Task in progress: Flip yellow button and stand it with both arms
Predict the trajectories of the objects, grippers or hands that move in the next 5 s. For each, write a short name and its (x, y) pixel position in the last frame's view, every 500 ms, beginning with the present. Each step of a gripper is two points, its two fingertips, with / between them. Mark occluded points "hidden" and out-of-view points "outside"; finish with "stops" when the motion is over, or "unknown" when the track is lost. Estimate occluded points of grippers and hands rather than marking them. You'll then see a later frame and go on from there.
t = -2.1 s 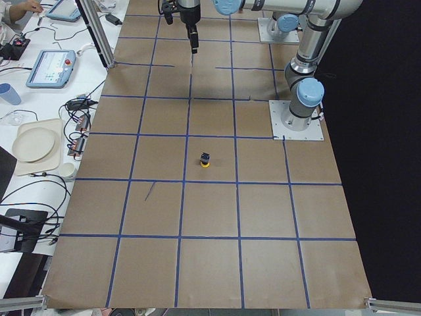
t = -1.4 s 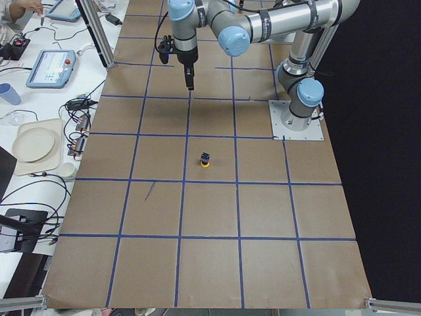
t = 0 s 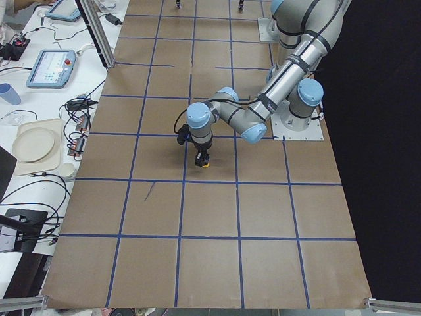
yellow and black push button: (205, 160) (205, 160) (205, 160) (204, 159) (201, 129) (202, 87) (205, 45) (209, 8) hidden hidden hidden
robot's left gripper: (203, 164)/(209, 147) (202, 164)/(210, 149) (202, 164)/(209, 152) (204, 160)/(207, 155) (201, 132)/(204, 127) (199, 86)/(202, 80) (204, 43)/(206, 36) (208, 15)/(209, 8) (205, 3)/outside (207, 0)/outside (208, 0)/outside

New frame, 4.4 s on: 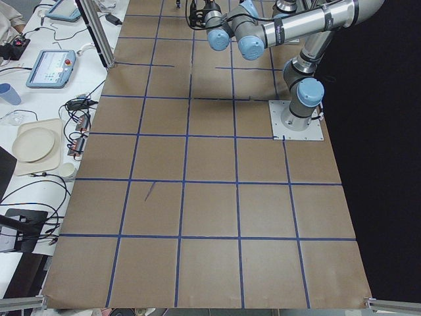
robot's left gripper: (207, 0)/outside (208, 0)/outside outside outside outside outside outside outside (208, 9)/outside (209, 42)/(209, 21) (197, 87)/(198, 69)

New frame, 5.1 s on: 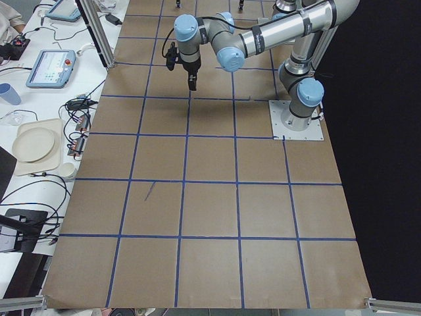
robot's left gripper: (194, 90)/(196, 73) (190, 72)/(191, 58) (193, 59)/(194, 45) (190, 57)/(192, 44) (193, 59)/(194, 45) (194, 61)/(196, 48) (194, 60)/(195, 47) (193, 58)/(194, 45) stops
robot's right gripper: outside outside outside outside outside outside (206, 1)/outside (206, 1)/outside (207, 2)/outside (207, 2)/outside outside

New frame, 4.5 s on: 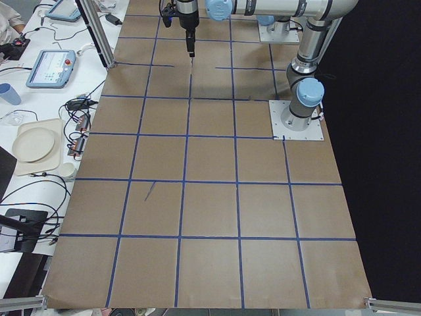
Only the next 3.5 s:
robot's right gripper: (207, 2)/outside outside outside outside outside outside outside outside

